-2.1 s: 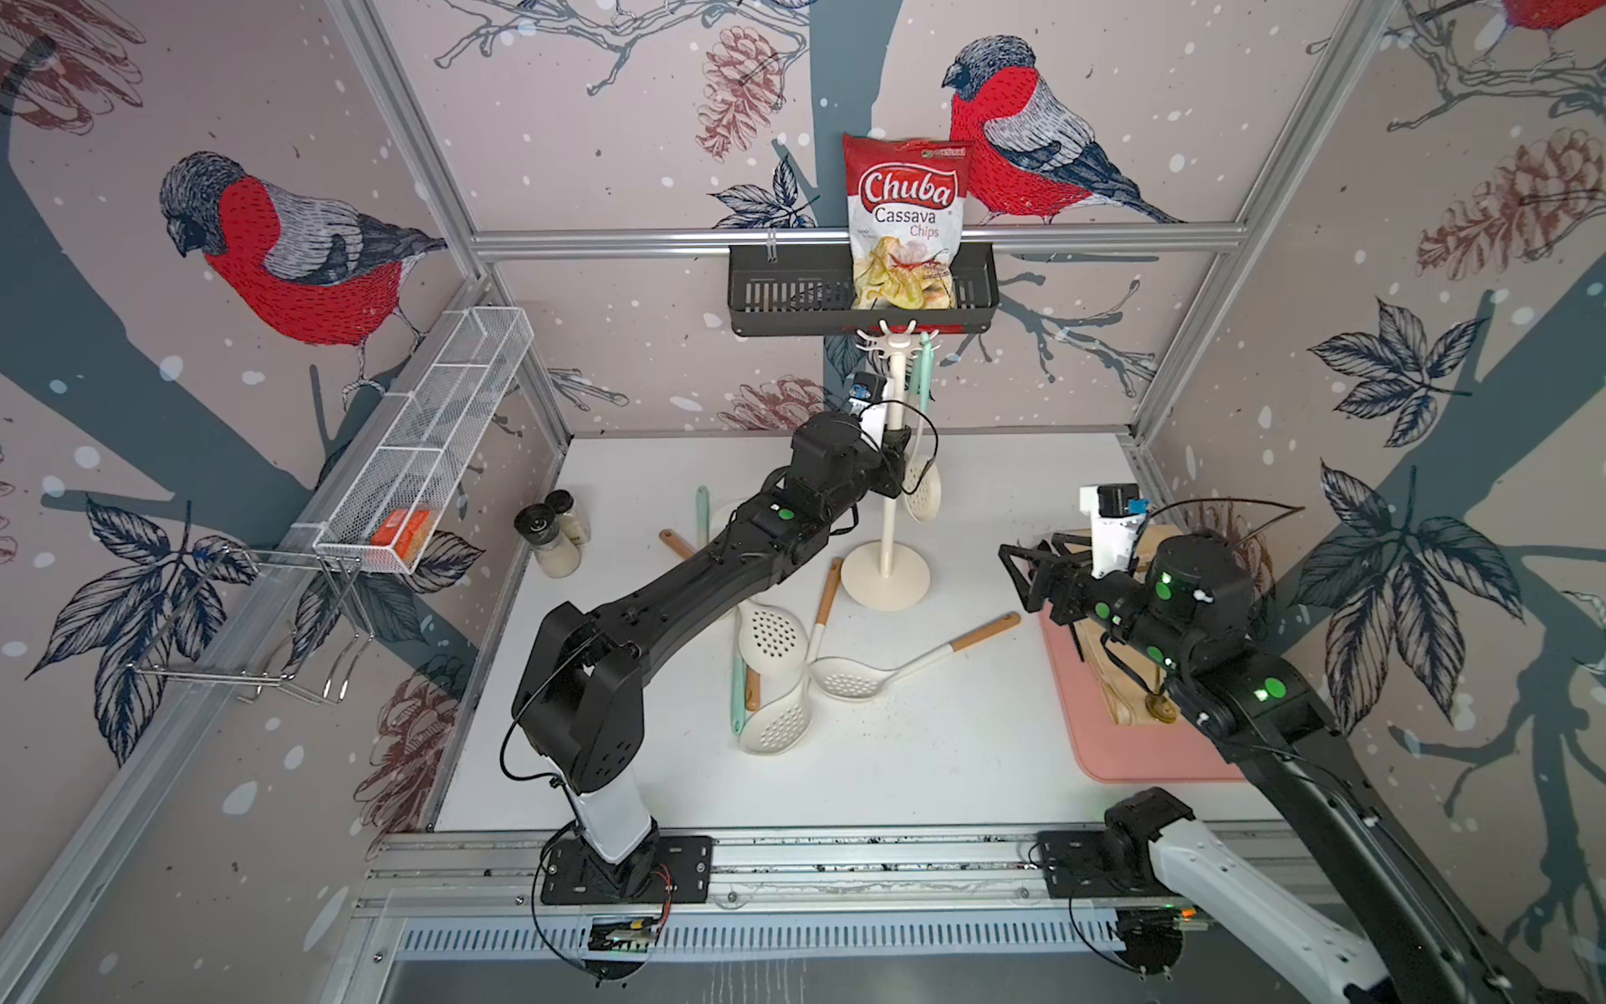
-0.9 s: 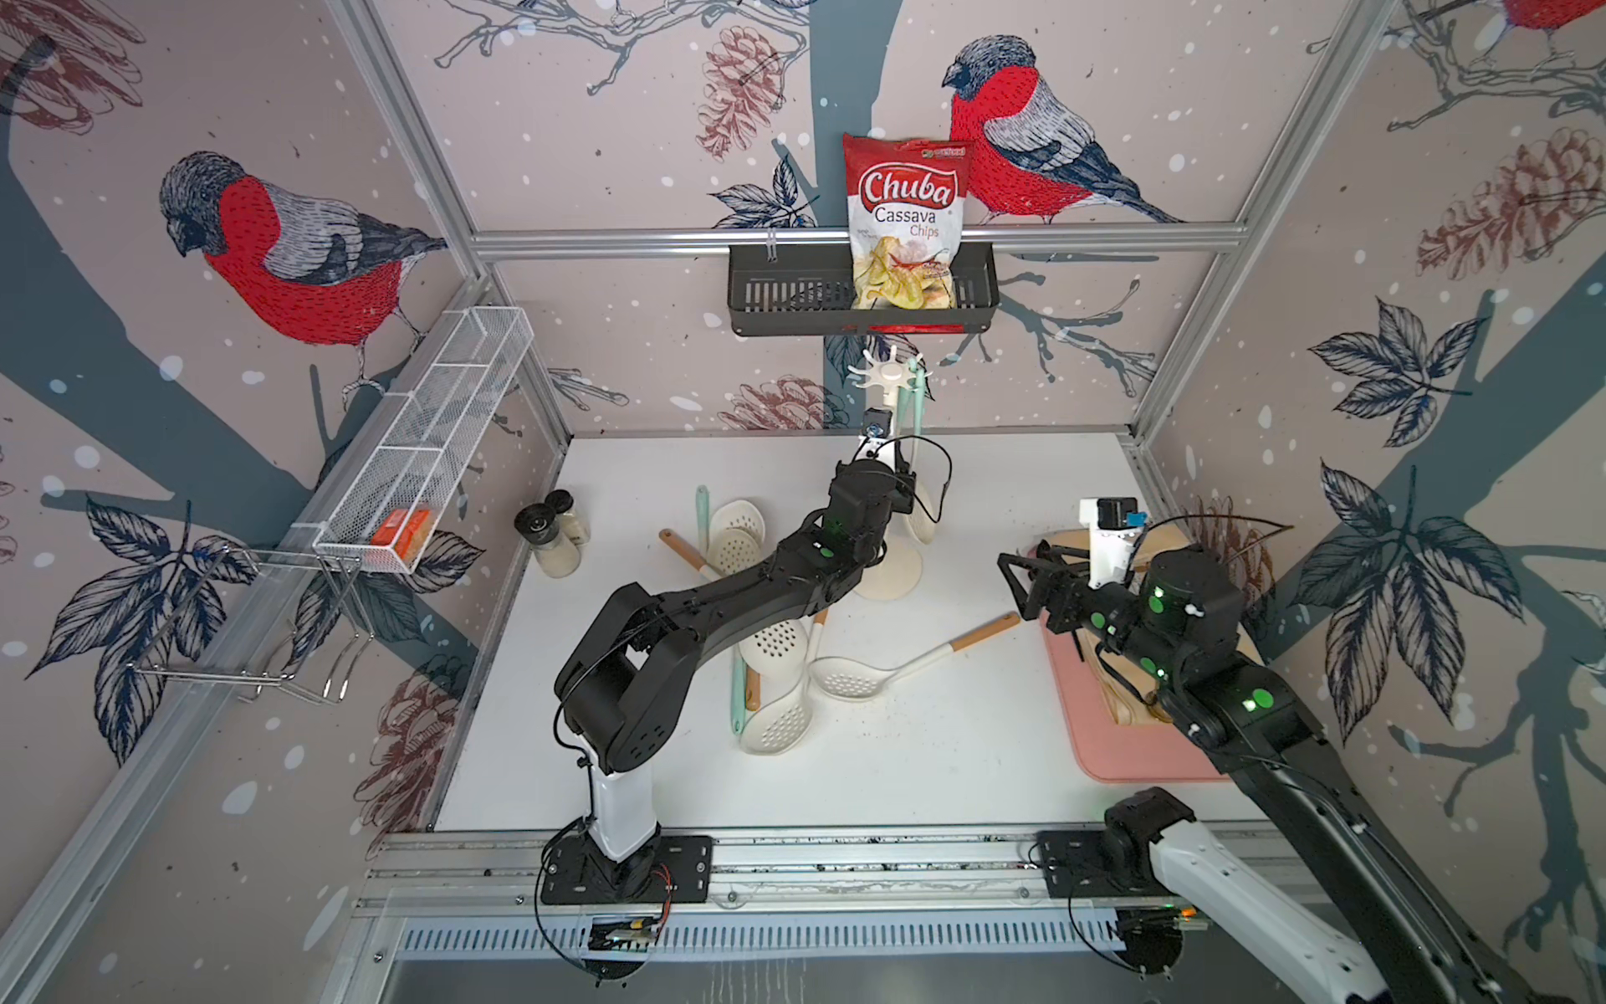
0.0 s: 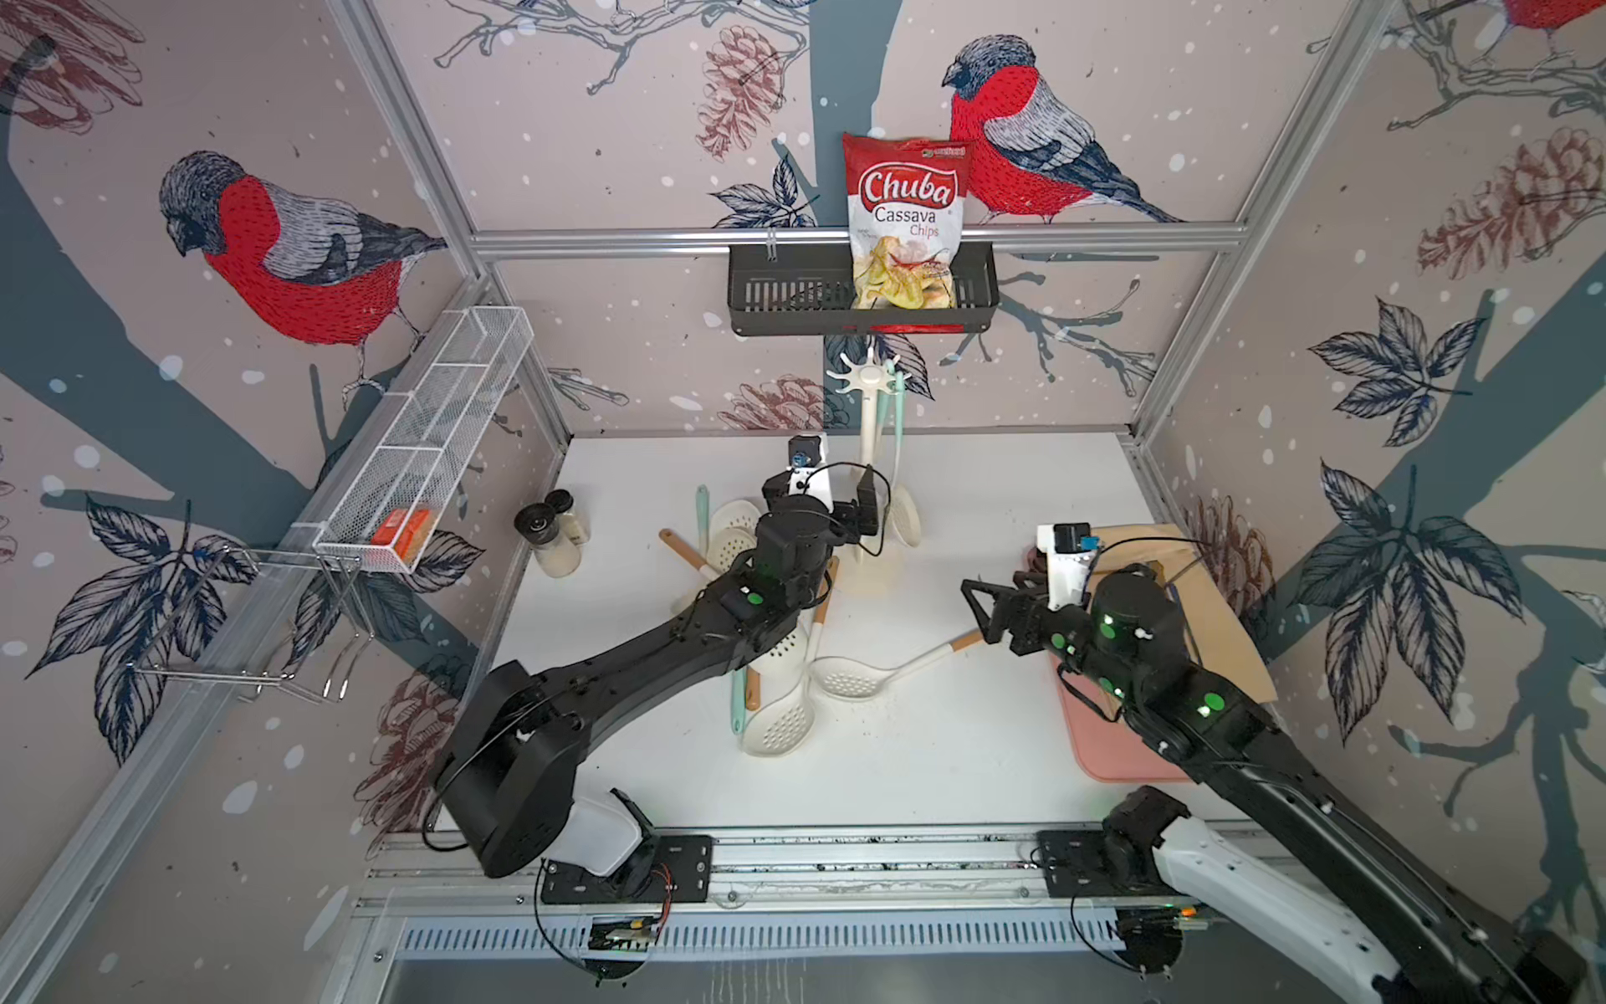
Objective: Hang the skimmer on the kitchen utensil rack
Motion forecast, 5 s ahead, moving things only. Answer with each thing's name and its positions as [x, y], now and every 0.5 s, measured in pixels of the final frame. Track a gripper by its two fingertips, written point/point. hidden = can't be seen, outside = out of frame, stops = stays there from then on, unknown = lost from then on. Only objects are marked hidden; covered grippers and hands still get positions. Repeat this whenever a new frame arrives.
mint-handled skimmer: [738, 627] [738, 627] [738, 627] [736, 627] [740, 624] [762, 604] [784, 585] [802, 586] [816, 605] [842, 615] [895, 581]
wooden-handled skimmer: [735, 602] [735, 602] [735, 602] [735, 602] [736, 602] [738, 602] [739, 602] [744, 606] [750, 612] [758, 619] [770, 622]
robot's left gripper: [803, 467]/[868, 471] [733, 582]/[775, 575] [725, 675]/[746, 668] [722, 684]/[742, 677] [732, 667]/[741, 665] [738, 630]/[743, 629] [766, 610]/[771, 609] [785, 619]/[788, 617] [798, 623]/[801, 621] [842, 632]/[846, 632] [875, 629]/[877, 630]
robot's right gripper: [963, 586]/[1012, 578] [885, 626]/[927, 612] [896, 619]/[926, 612] [902, 624]/[931, 617] [907, 623]/[936, 617] [917, 621]/[946, 616] [918, 617]/[948, 613] [887, 607]/[914, 603] [868, 533]/[880, 536] [894, 535]/[909, 539] [908, 565]/[934, 574]

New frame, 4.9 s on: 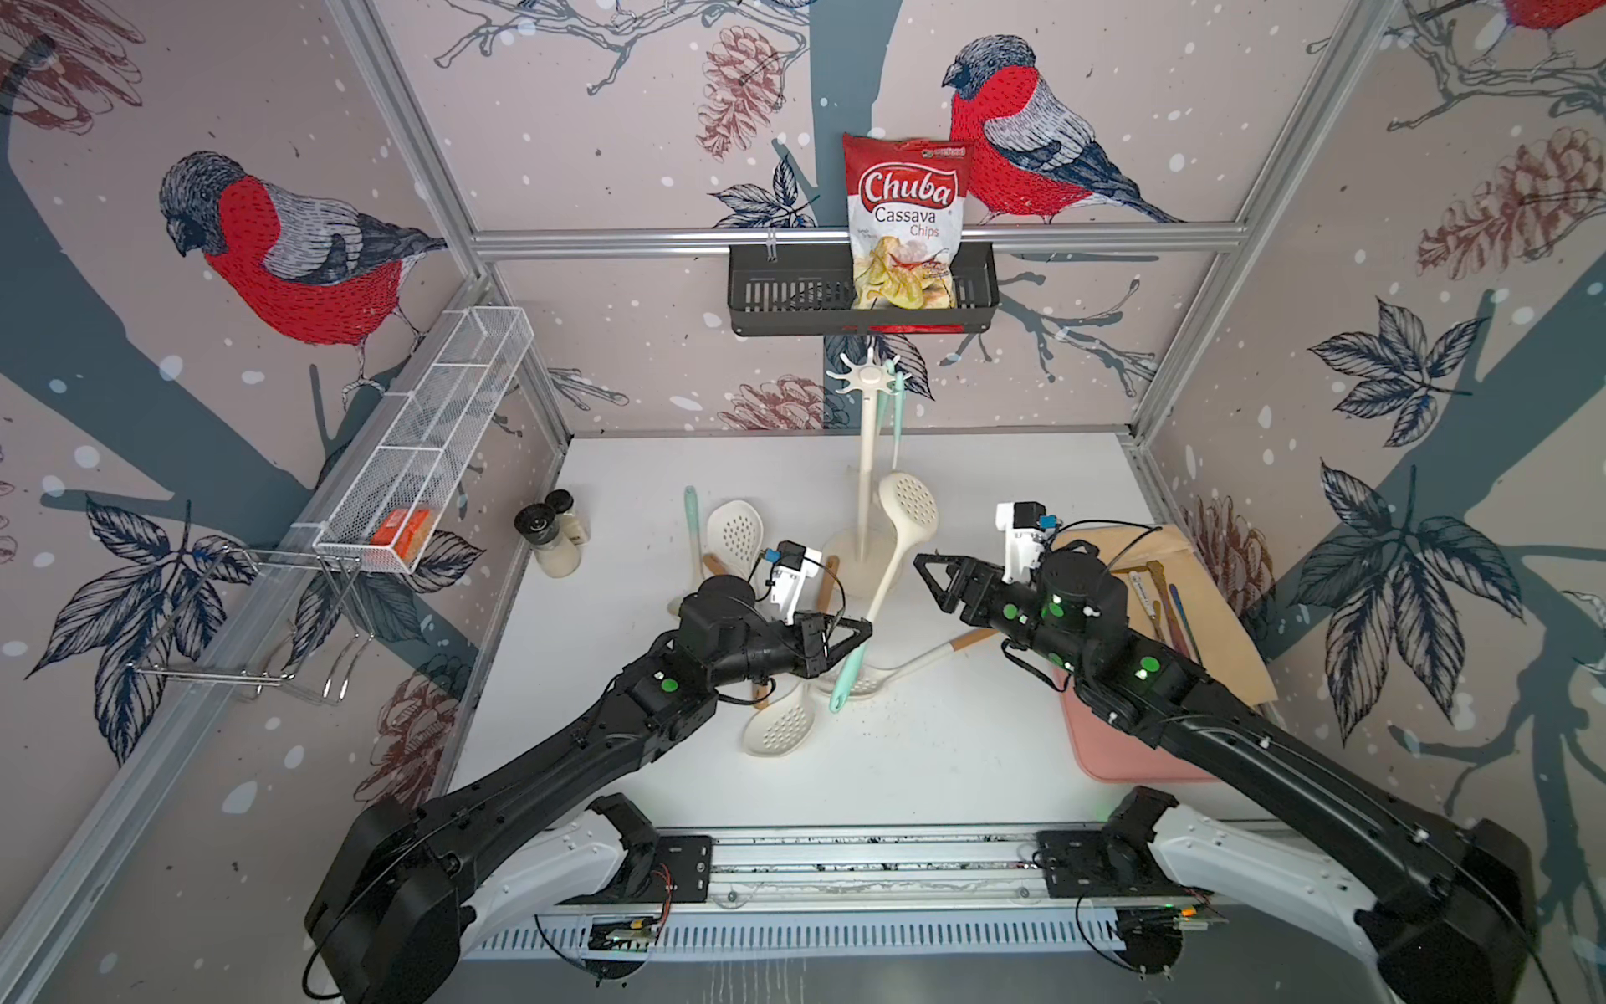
mint-handled skimmer: [886, 582] [913, 577] [919, 571] [940, 556] [967, 529] [946, 531] [906, 524] [888, 517] [895, 521] [900, 535] [914, 543]
robot's left gripper: [866, 631]/[870, 631] [896, 625]/[900, 627] [890, 623]/[895, 625] [873, 613]/[912, 634] [891, 625]/[919, 643] [918, 622]/[924, 626] [867, 601]/[874, 604] [854, 601]/[861, 603] [856, 604]/[862, 606] [857, 609]/[864, 610] [839, 560]/[880, 582]
robot's right gripper: [917, 560]/[946, 567] [901, 564]/[918, 571] [913, 560]/[918, 563] [927, 548]/[931, 550] [967, 515]/[969, 516] [951, 528]/[953, 529] [976, 525]/[1031, 507] [898, 573]/[944, 506] [888, 553]/[904, 508] [889, 534]/[889, 532] [902, 545]/[906, 540]

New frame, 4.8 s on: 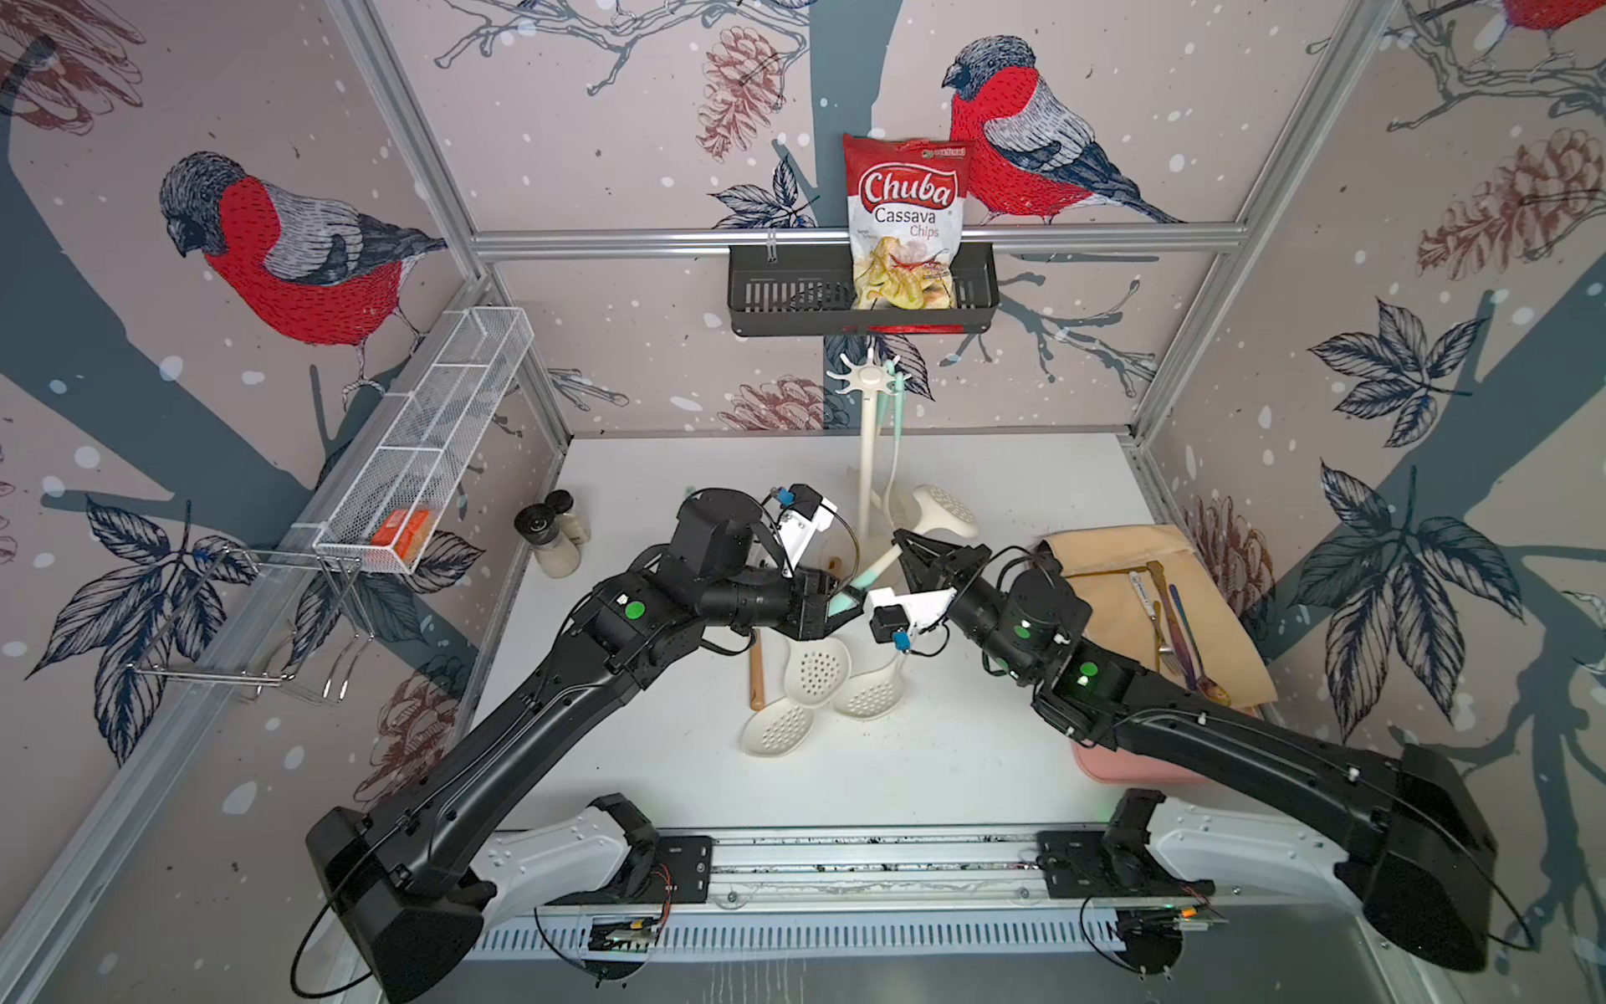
mint-handled skimmer: [903, 547] [926, 539] [936, 536] [907, 571] [901, 584] [873, 574] [871, 571] [874, 570] [886, 571] [946, 564] [974, 531]
robot's left gripper: [852, 598]/[872, 605] [817, 541]/[859, 573] [840, 490]/[880, 525] [885, 453]/[920, 492] [913, 474]/[916, 478] [860, 460]/[867, 463] [850, 464]/[857, 466] [851, 466]/[859, 466] [852, 466]/[860, 467] [813, 460]/[859, 472] [815, 472]/[854, 481]
robot's right gripper: [895, 538]/[897, 533] [923, 548]/[927, 543] [927, 534]/[929, 531] [889, 584]/[889, 580] [884, 595]/[883, 590] [878, 566]/[902, 528] [844, 514]/[881, 491] [831, 498]/[860, 480] [839, 492]/[847, 487] [932, 493]/[943, 488] [950, 458]/[961, 453]

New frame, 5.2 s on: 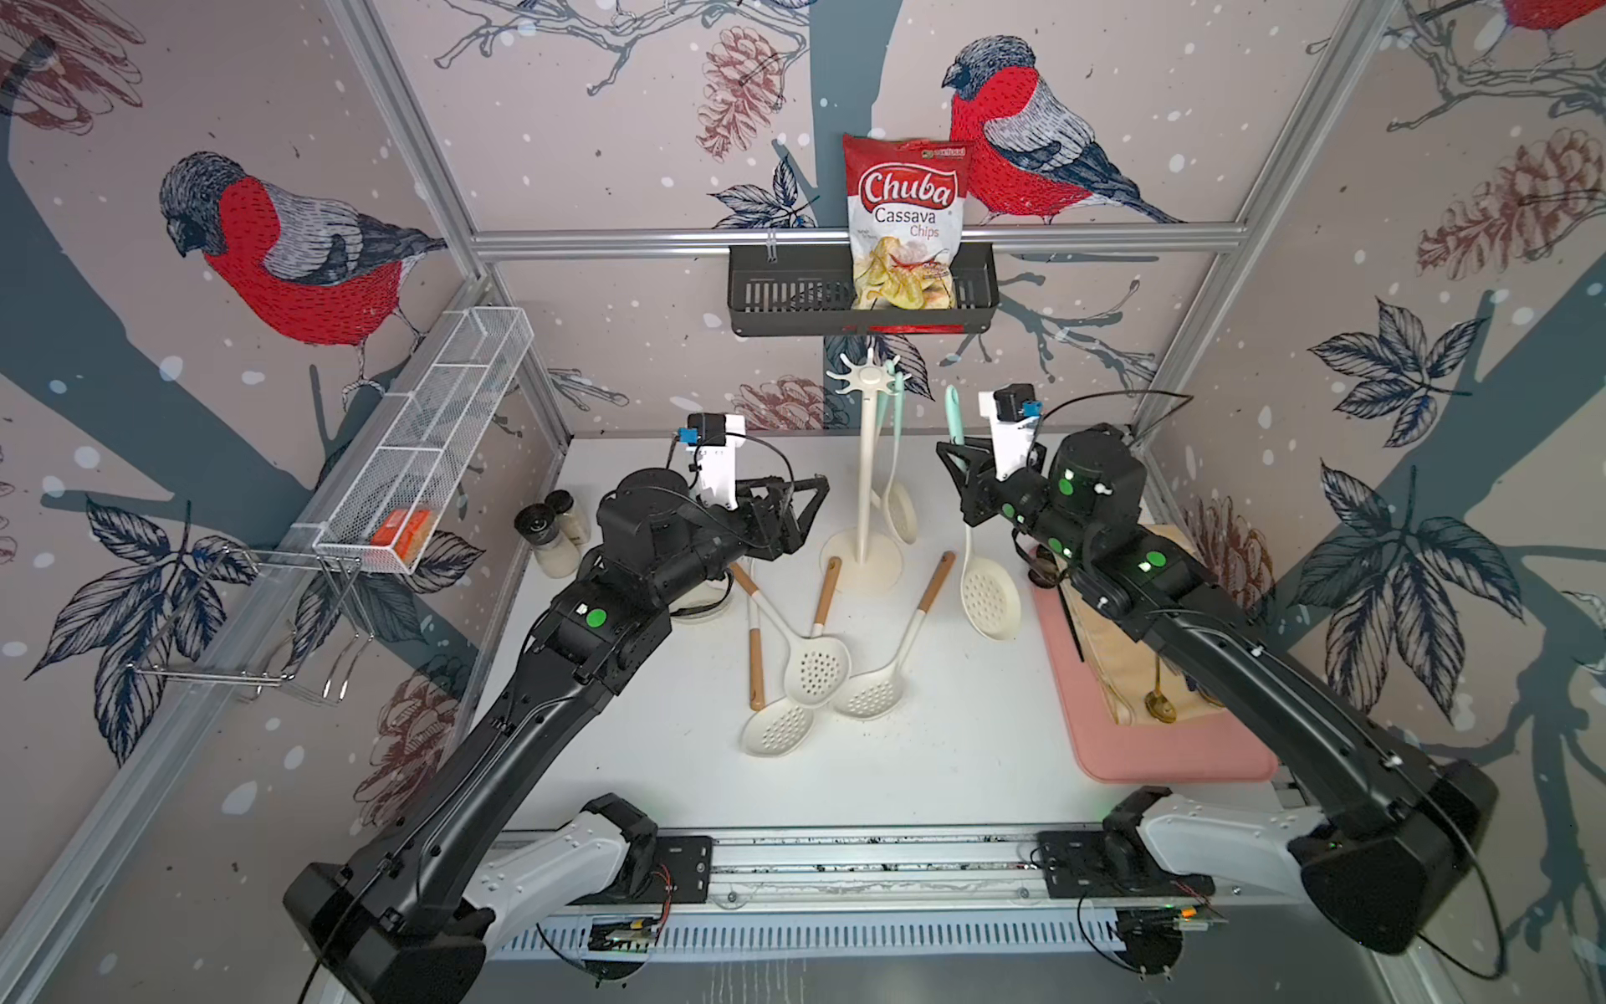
mint-handled skimmer: [976, 517] [958, 512] [948, 505] [933, 494] [916, 487] [888, 477] [895, 477] [894, 477] [896, 475] stops
robot's left gripper: [786, 482]/[826, 485] [781, 491]/[818, 494] [795, 490]/[839, 500] [791, 492]/[835, 502] [790, 498]/[835, 508] [800, 498]/[842, 507] [829, 460]/[859, 473] [851, 455]/[872, 466] [867, 469]/[880, 476] [882, 470]/[886, 472] [857, 457]/[869, 459]
robot's right gripper: [938, 447]/[948, 442] [909, 446]/[918, 440] [903, 441]/[912, 435] [892, 445]/[902, 439] [885, 441]/[896, 433] [900, 452]/[928, 435] [969, 508]/[991, 494] [982, 523]/[1003, 511] [983, 530]/[1003, 518] [983, 540]/[1003, 529] [985, 567]/[1003, 558]

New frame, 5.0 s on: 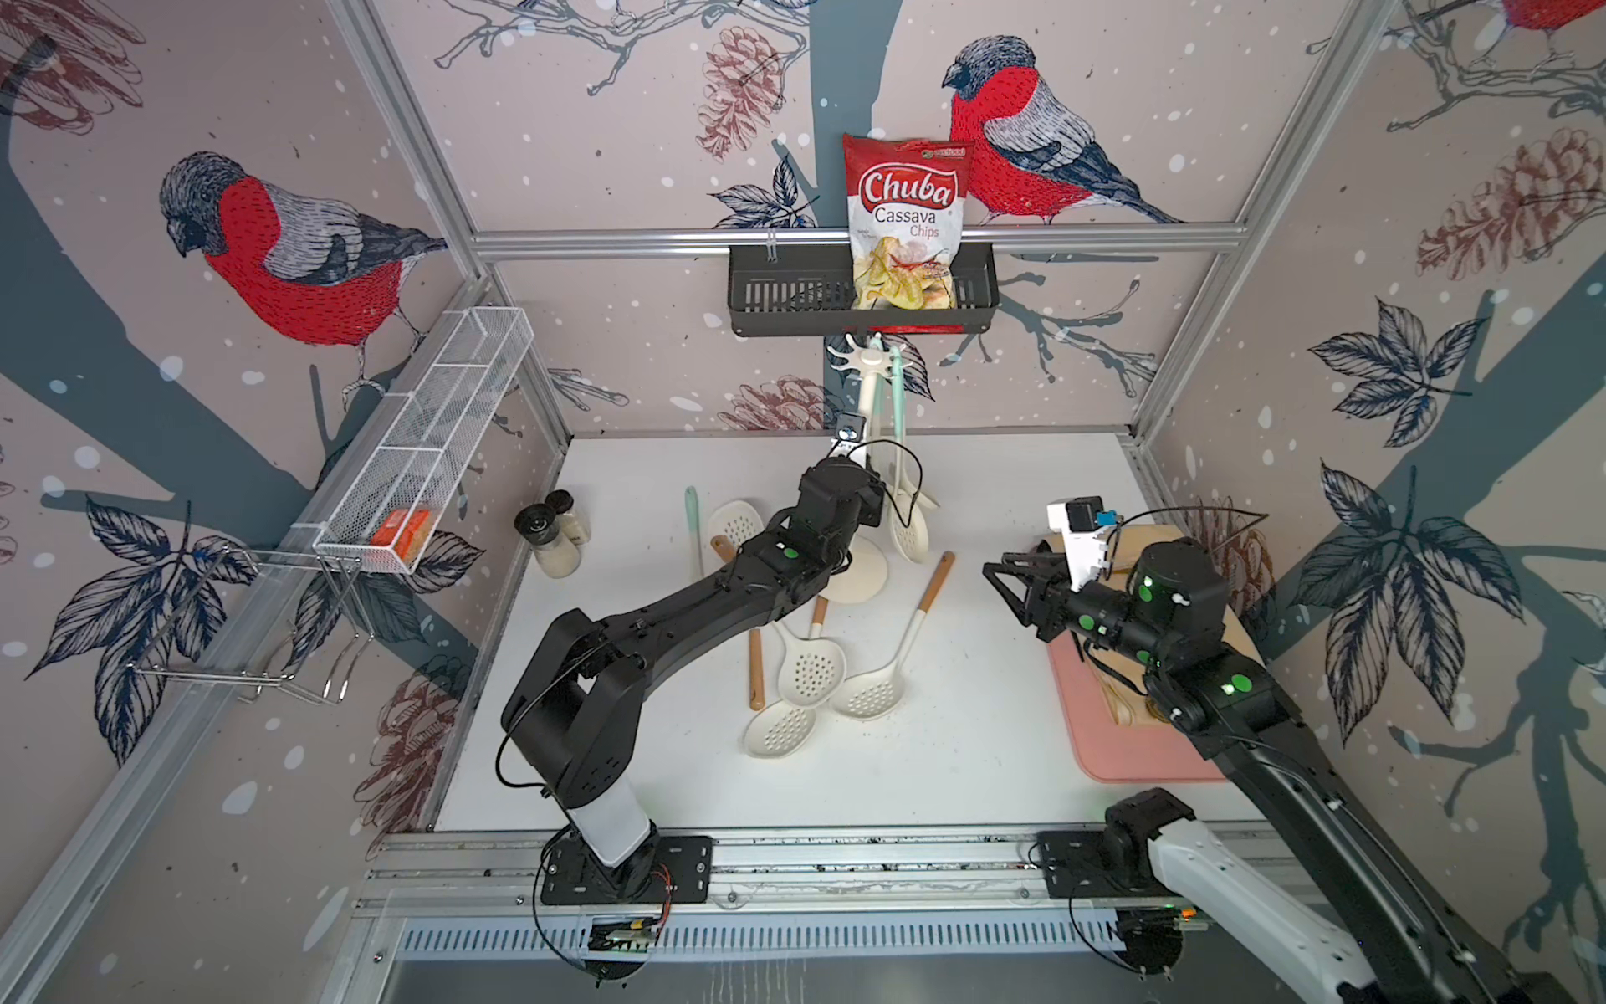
cream utensil rack: [858, 472] [896, 467] [874, 477] [855, 481] stops
mint-handled skimmer: [903, 464] [916, 459] [875, 459] [836, 455] stops
mint-handled cream spoon: [906, 449] [951, 447] [919, 458] [896, 463] stops
wooden-handled skimmer: [780, 622] [780, 622] [780, 622] [780, 622] [780, 622] [780, 622] [780, 622] [775, 626] [741, 630] [714, 632] [759, 636]
robot's left gripper: [857, 457]/[869, 459] [896, 453]/[908, 454] [868, 469]/[880, 469] [827, 474]/[870, 468] [776, 507]/[844, 499] [670, 529]/[725, 510] [665, 523]/[708, 509] [672, 537]/[710, 528] [686, 544]/[719, 536] [694, 543]/[715, 537] [678, 546]/[706, 538]
robot's right gripper: [985, 567]/[1003, 558] [994, 574]/[1011, 565] [993, 579]/[1009, 571] [979, 579]/[1000, 571] [954, 575]/[983, 565] [982, 531]/[1013, 530] [974, 544]/[1000, 542] [969, 557]/[995, 553] [972, 565]/[998, 561] stops

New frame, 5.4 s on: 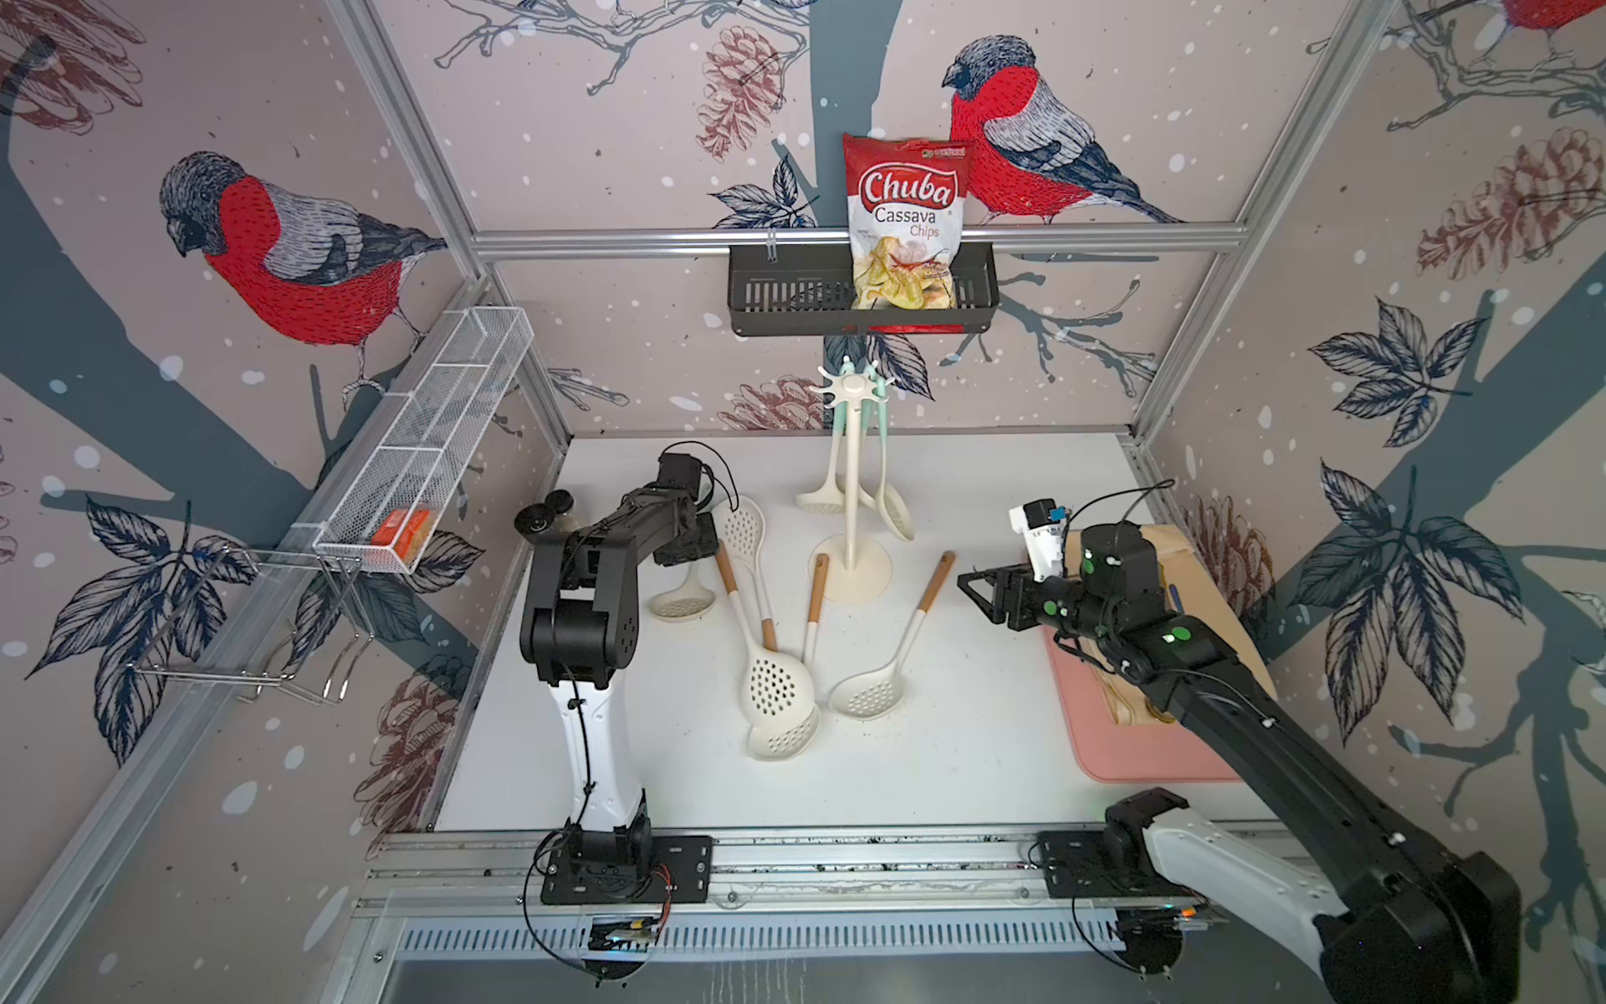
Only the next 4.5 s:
mint-handled skimmer: [685, 555] [693, 557] [730, 568] [783, 575] [817, 577] [858, 569] [911, 568] [936, 591] [927, 601] [911, 584]
robot's left gripper: [683, 555]/[706, 549] [686, 551]/[688, 551] [699, 525]/[705, 524] [804, 555]/[810, 556] [828, 546]/[833, 547] [839, 550]/[845, 551] [843, 482]/[893, 514] [890, 502]/[924, 550] [913, 478]/[923, 493] [878, 467]/[886, 470]
robot's right gripper: [959, 581]/[984, 576] [953, 589]/[978, 581] [874, 613]/[899, 595] [831, 593]/[845, 577] [816, 600]/[829, 588] [831, 585]/[832, 583] [914, 564]/[915, 561] [920, 601]/[919, 597] [907, 620]/[906, 616] [912, 571]/[930, 533]

